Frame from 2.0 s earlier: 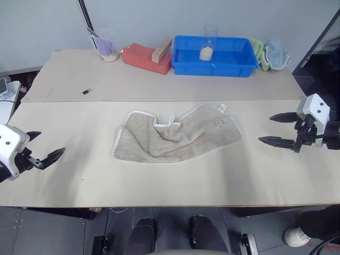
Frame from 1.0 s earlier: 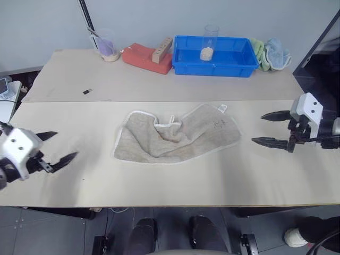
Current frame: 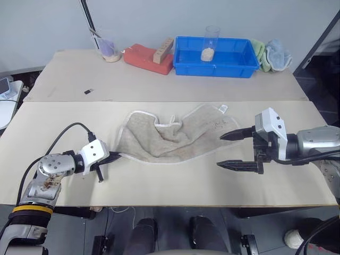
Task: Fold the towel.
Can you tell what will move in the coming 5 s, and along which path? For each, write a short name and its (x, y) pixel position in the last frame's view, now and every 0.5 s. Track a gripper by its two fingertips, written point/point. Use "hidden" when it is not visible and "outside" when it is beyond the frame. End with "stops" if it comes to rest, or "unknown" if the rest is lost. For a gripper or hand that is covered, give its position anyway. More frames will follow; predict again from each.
beige towel with white trim: (176, 137) (175, 136) (174, 135) (172, 120) (169, 89) (171, 115) (172, 144) (171, 138) stops
left gripper: (121, 154)/(122, 156) (113, 153)/(115, 156) (110, 153)/(112, 156) (99, 128)/(100, 131) (89, 83)/(90, 85) (94, 130)/(94, 132) (97, 157)/(98, 159) (102, 126)/(102, 128) (103, 120)/(106, 125) (110, 106)/(121, 125) (131, 115)/(138, 139)
right gripper: (219, 138)/(216, 164) (230, 132)/(226, 152) (229, 136)/(227, 143) (241, 116)/(240, 119) (249, 69)/(248, 71) (246, 118)/(245, 120) (240, 148)/(239, 150) (231, 126)/(230, 127) (239, 122)/(235, 125) (258, 116)/(242, 125) (246, 131)/(239, 135)

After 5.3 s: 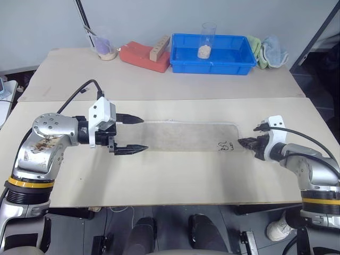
beige towel with white trim: (172, 137) (182, 136) (182, 135) (168, 136) (167, 136) (167, 136) (168, 136) (158, 136) (180, 134) (183, 138) (182, 137)
left gripper: (144, 121)/(149, 147) (141, 118)/(146, 144) (138, 115)/(144, 141) (132, 117)/(141, 141) (116, 118)/(133, 131) (106, 134)/(126, 133) (116, 145)/(126, 141) (116, 132)/(119, 132) (176, 132)/(178, 134) (195, 137)/(202, 147) (155, 116)/(165, 139)
right gripper: (240, 139)/(237, 141) (248, 130)/(247, 132) (231, 128)/(229, 130) (185, 134)/(183, 137) (184, 129)/(176, 139) (180, 125)/(173, 142) (181, 123)/(177, 142) (190, 121)/(186, 140) (216, 131)/(211, 149) (220, 131)/(214, 149) (209, 118)/(198, 131)

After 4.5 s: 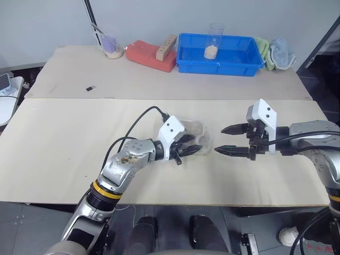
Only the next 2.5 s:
beige towel with white trim: (183, 138) (182, 137) (181, 138) (194, 130) (207, 122) (211, 118)
left gripper: (195, 137)/(202, 147) (155, 116)/(165, 139) (140, 122)/(149, 148) (141, 120)/(150, 147) (141, 118)/(150, 146) (126, 117)/(138, 141)
right gripper: (220, 131)/(214, 149) (209, 118)/(198, 131) (198, 130)/(187, 136) (210, 122)/(202, 125) (223, 115)/(217, 114) (246, 91)/(227, 101)

